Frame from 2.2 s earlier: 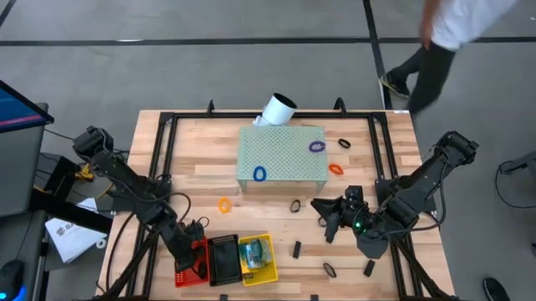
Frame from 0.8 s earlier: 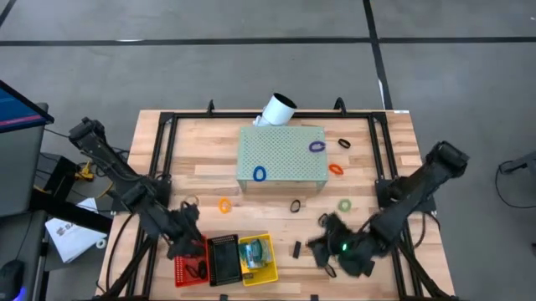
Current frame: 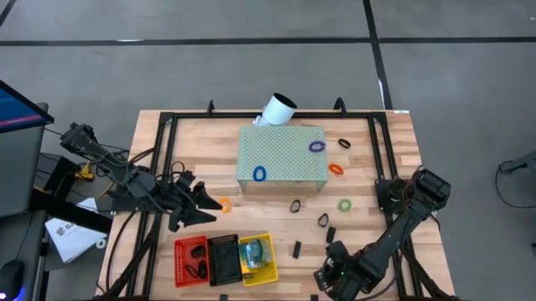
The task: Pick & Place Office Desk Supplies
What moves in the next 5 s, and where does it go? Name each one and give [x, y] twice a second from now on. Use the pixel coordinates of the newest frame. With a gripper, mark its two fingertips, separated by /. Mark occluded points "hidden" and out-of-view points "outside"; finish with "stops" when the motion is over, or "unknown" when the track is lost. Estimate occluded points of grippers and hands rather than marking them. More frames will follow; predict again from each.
black hair tie: hidden hidden [301, 268] [283, 256] [255, 235] [253, 234] [253, 234] [249, 239] [232, 252] [201, 264] [193, 266]
robot's left gripper: [222, 209]/[216, 219] [222, 209]/[216, 219] [222, 210]/[217, 219] [243, 231]/[239, 241] [258, 224]/[252, 234] [256, 229]/[251, 237] [254, 232]/[253, 234] [253, 234]/[253, 234] [218, 256]/[218, 256] [187, 253]/[187, 254] [188, 246]/[190, 259]
robot's right gripper: [325, 274]/[336, 269] [328, 274]/[338, 271] [321, 277]/[322, 276] [278, 251]/[278, 251] [256, 240]/[256, 240] [253, 235]/[253, 235] [254, 235]/[254, 235] [252, 236]/[256, 231] [252, 235]/[260, 225] [254, 231]/[262, 223] [258, 233]/[266, 225]

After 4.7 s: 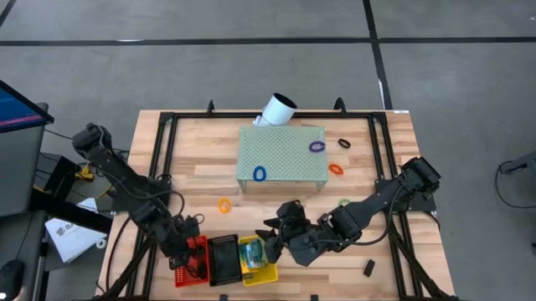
black hair tie: hidden hidden hidden hidden hidden hidden hidden [296, 234] [273, 218] [265, 213] [260, 209]
robot's left gripper: [189, 250]/[189, 255] [186, 249]/[186, 264] [195, 243]/[195, 257] [209, 217]/[207, 229] [214, 212]/[210, 222] [215, 210]/[211, 220] [217, 206]/[214, 215] [233, 211]/[228, 222] [261, 214]/[255, 223] [265, 205]/[260, 213] [264, 206]/[262, 209]
robot's right gripper: [256, 231]/[263, 222] [259, 234]/[267, 226] [277, 230]/[287, 224] [311, 229]/[323, 227] [325, 240]/[336, 240] [327, 237]/[336, 237] [324, 244]/[325, 243] [295, 241]/[295, 241] [272, 225]/[272, 225] [262, 215]/[262, 215] [257, 213]/[257, 213]

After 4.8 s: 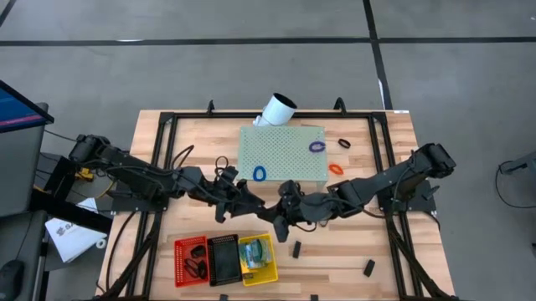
black hair tie: [260, 209] [260, 209] [255, 210] [234, 232] [210, 258] [187, 282] [184, 273] stops
robot's left gripper: [265, 204]/[261, 210] [263, 208]/[263, 208] [258, 206]/[258, 206] [218, 228]/[218, 228] [187, 261]/[187, 261] [190, 262]/[190, 273] [192, 255]/[193, 268] [201, 223]/[199, 233] [208, 212]/[205, 221] [209, 210]/[206, 219] [211, 207]/[208, 214]
robot's right gripper: [257, 214]/[257, 214] [257, 213]/[257, 213] [257, 219]/[261, 213] [268, 228]/[274, 221] [274, 229]/[281, 223] [275, 233]/[282, 227] [290, 232]/[299, 228] [316, 234]/[327, 233] [322, 226]/[333, 227] [320, 225]/[329, 225] [321, 223]/[321, 223]

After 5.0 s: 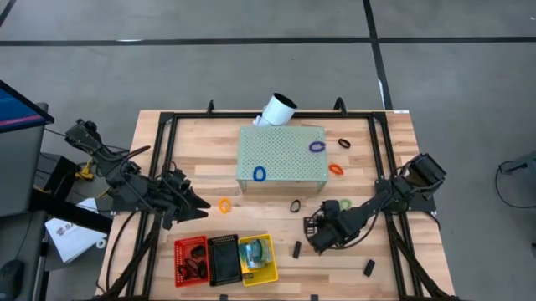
black hair tie: [320, 218] [300, 219] [280, 220] [260, 221] [257, 220] [255, 219] [237, 230] [209, 248] [190, 265] [192, 272] [192, 272]
robot's left gripper: [211, 207]/[208, 214] [215, 216]/[212, 224] [250, 222]/[246, 231] [259, 214]/[257, 221] [260, 212]/[258, 219] [260, 212]/[259, 214] [256, 210]/[256, 211] [235, 220]/[235, 220] [195, 251]/[195, 251] [191, 246]/[194, 256] [193, 236]/[194, 251]
robot's right gripper: [321, 222]/[322, 222] [293, 236]/[293, 236] [268, 227]/[268, 227] [261, 227]/[261, 227] [256, 221]/[256, 221] [255, 219]/[255, 219] [252, 219]/[256, 215] [259, 229]/[268, 222] [273, 232]/[283, 227] [274, 233]/[284, 228] [295, 236]/[306, 233]

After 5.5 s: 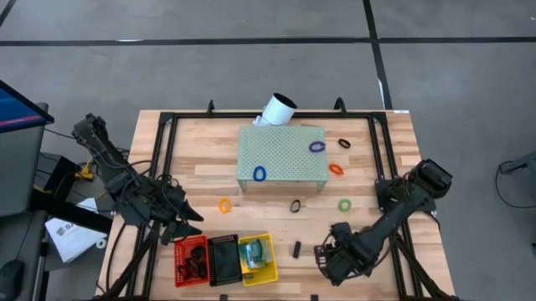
black hair tie: [369, 268] hidden hidden hidden hidden hidden hidden [268, 224] [258, 218] [257, 217] [253, 223]
robot's left gripper: [204, 220]/[203, 231] [210, 214]/[209, 226] [216, 206]/[216, 216] [218, 205]/[217, 215] [219, 206]/[217, 215] [219, 206]/[217, 215] [233, 219]/[233, 228] [258, 212]/[258, 215] [261, 214]/[259, 217] [259, 221]/[257, 223] [257, 224]/[257, 224]
robot's right gripper: [331, 254]/[344, 253] [366, 273]/[377, 266] [369, 281]/[378, 272] [367, 276]/[374, 267] [366, 275]/[372, 266] [361, 269]/[361, 268] [297, 249]/[297, 249] [267, 227]/[267, 227] [259, 217]/[259, 217] [260, 216]/[260, 216] [256, 218]/[257, 215]

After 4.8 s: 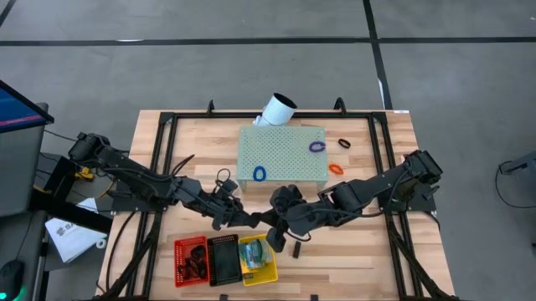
black hair tie: [255, 217] [239, 235] [195, 258] [196, 266] stops
black hair tie: [296, 249] [296, 249] [296, 249] [296, 249] [296, 249] [296, 249] [296, 249] hidden hidden hidden [245, 220]
robot's left gripper: [258, 222]/[258, 222] [241, 241]/[241, 241] [185, 256]/[185, 256] [183, 251]/[185, 255] [180, 241]/[185, 252] [190, 248]/[190, 260] [211, 233]/[207, 243] [214, 230]/[209, 239] [214, 230]/[209, 239] [219, 225]/[215, 234] [244, 215]/[242, 223]
robot's right gripper: [258, 217]/[259, 217] [261, 214]/[264, 209] [273, 209]/[277, 204] [278, 210]/[282, 206] [290, 212]/[295, 207] [303, 243]/[307, 239] [295, 239]/[305, 234] [295, 251]/[305, 245] [294, 247]/[295, 247] [269, 231]/[269, 231] [252, 216]/[252, 216]

